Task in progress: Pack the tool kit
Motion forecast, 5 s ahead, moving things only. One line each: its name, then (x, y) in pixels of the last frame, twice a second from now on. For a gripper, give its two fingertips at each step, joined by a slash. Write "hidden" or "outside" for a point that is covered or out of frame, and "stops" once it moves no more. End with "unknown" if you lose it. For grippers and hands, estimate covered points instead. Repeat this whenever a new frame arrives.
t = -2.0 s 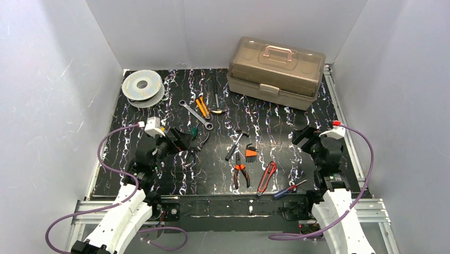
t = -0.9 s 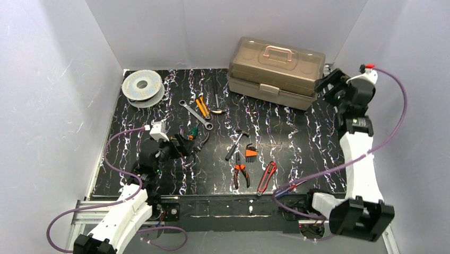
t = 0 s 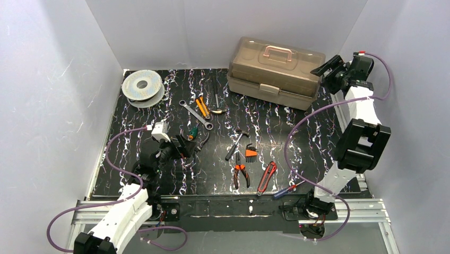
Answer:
tan plastic toolbox: (276, 74) (272, 78) (270, 79) (270, 79) (270, 79) (270, 80) (268, 86) (259, 98) stops
small black-handled claw hammer: (236, 145) (236, 145) (236, 145) (236, 145) (236, 145) (236, 145) (236, 145) (225, 147) stops
robot's left gripper: (180, 142)/(196, 143) (181, 142)/(196, 143) (181, 142)/(196, 143) (181, 142)/(197, 143) (182, 143)/(197, 143) (182, 143)/(198, 144) (183, 142)/(198, 143) (188, 145)/(202, 144) (200, 127)/(212, 122) (213, 116)/(223, 108) (221, 110)/(227, 100)
robot's right gripper: (313, 71)/(322, 83) (301, 84)/(312, 95) (288, 108)/(303, 117) (297, 73)/(314, 79) (304, 45)/(321, 51) (310, 47)/(323, 55) (296, 69)/(307, 76) (284, 94)/(297, 100) (275, 91)/(291, 94) (256, 80)/(271, 80) (261, 80)/(261, 80)

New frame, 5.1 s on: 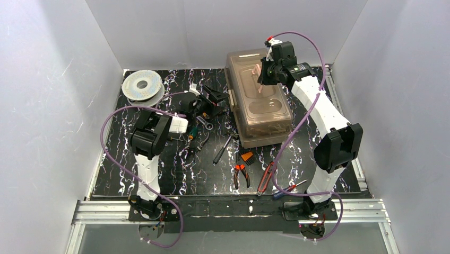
robot's left gripper: (224, 107)/(229, 96) (231, 101)/(232, 92) (232, 100)/(231, 92) (231, 101)/(231, 94) (228, 103)/(229, 95) (227, 102)/(232, 89) (228, 111)/(231, 97) (234, 105)/(233, 94) (235, 101)/(234, 96) (233, 101)/(233, 97) (236, 99)/(235, 87)

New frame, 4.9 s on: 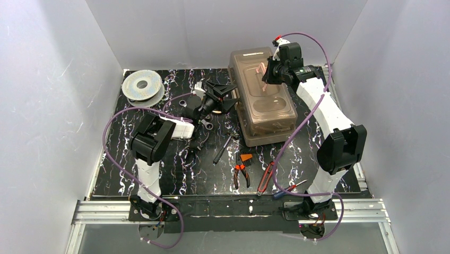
tan plastic toolbox: (262, 97) (262, 97) (262, 97) (262, 97) (264, 96) (264, 96) (264, 96) (262, 98) (263, 99) (269, 97) (276, 96)
robot's left gripper: (237, 99)/(236, 86) (228, 105)/(230, 92) (229, 111)/(231, 98) (237, 104)/(237, 93) (238, 100)/(238, 94) (236, 100)/(238, 94) (232, 101)/(236, 95) (221, 101)/(227, 91) (213, 98)/(222, 90) (213, 103)/(223, 96) (223, 108)/(237, 105)
robot's right gripper: (264, 79)/(264, 79) (264, 79)/(264, 79) (264, 79)/(264, 79) (264, 79)/(265, 79) (265, 79)/(266, 79) (266, 79)/(266, 79) (266, 79)/(266, 79) (264, 80)/(265, 80) (265, 81)/(266, 81) (280, 75)/(281, 75) (296, 75)/(297, 75)

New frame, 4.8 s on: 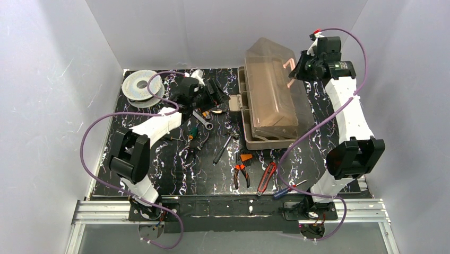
tan plastic toolbox: (276, 96) (277, 95) (277, 95) (269, 94) (262, 94) (260, 97) (262, 101) (263, 102) (265, 102) (271, 101) (277, 99)
small black-handled claw hammer: (224, 148) (224, 148) (224, 148) (220, 148) (208, 148) (200, 149) stops
robot's left gripper: (217, 104)/(230, 99) (231, 114)/(245, 112) (241, 120)/(245, 120) (232, 115)/(233, 115) (209, 116)/(210, 116) (208, 118)/(209, 118) (209, 120)/(210, 119) (210, 120)/(211, 120) (212, 121)/(212, 121) (217, 118)/(218, 118) (226, 115)/(227, 115)
robot's right gripper: (292, 75)/(293, 75) (295, 75)/(296, 75) (299, 75)/(300, 75) (303, 77)/(303, 78) (302, 89)/(302, 89) (311, 87)/(323, 94) (310, 85)/(324, 93) (306, 99)/(318, 107) (295, 102)/(307, 107) (276, 103)/(288, 106) (286, 93)/(291, 94)

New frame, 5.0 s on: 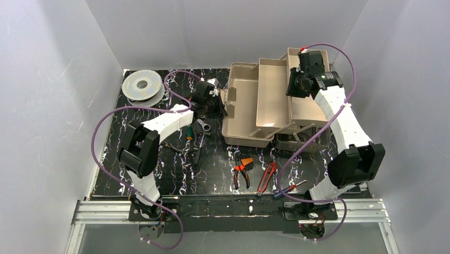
orange and black needle-nose pliers: (240, 171) (240, 171) (240, 171) (240, 171) (240, 171) (240, 171) (238, 170) (241, 134) (259, 98) (271, 108) (273, 109)
robot's left gripper: (226, 115)/(227, 114) (204, 107)/(223, 105) (176, 128)/(197, 126) (170, 135)/(191, 134) (180, 148)/(198, 146) (182, 150)/(200, 148) (182, 150)/(201, 148) (183, 151)/(201, 149) (183, 153)/(202, 152) (183, 151)/(201, 149) (186, 154)/(199, 154)
robot's right gripper: (287, 93)/(291, 94) (282, 91)/(293, 94) (266, 100)/(279, 100) (243, 150)/(255, 146) (238, 163)/(251, 160) (242, 177)/(251, 175) (246, 177)/(246, 177) (241, 141)/(241, 141) (269, 104)/(269, 104) (277, 107)/(284, 106) (270, 106)/(281, 105)

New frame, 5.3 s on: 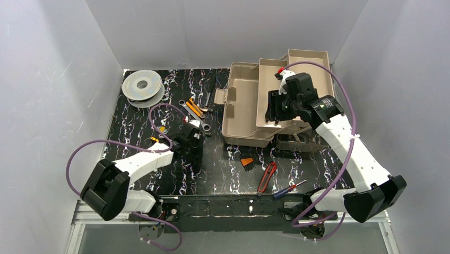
small black-handled claw hammer: (200, 149) (200, 149) (203, 150) (214, 156) (214, 156) (214, 156) (214, 156) hidden hidden (213, 120) (233, 112)
robot's left gripper: (192, 155)/(200, 156) (195, 153)/(200, 154) (194, 151)/(194, 151) (192, 136)/(192, 136) (204, 122)/(209, 122) (197, 153)/(217, 157) (207, 161)/(220, 164) (211, 164)/(214, 164) (201, 158)/(203, 158) (208, 121)/(210, 121) (234, 117)/(236, 117)
robot's right gripper: (266, 116)/(277, 114) (266, 116)/(276, 115) (272, 117)/(282, 116) (271, 118)/(280, 117) (271, 119)/(282, 118) (271, 120)/(283, 119) (275, 121)/(286, 120) (276, 123)/(288, 122) (275, 127)/(286, 125) (272, 137)/(285, 136) (269, 160)/(280, 161)

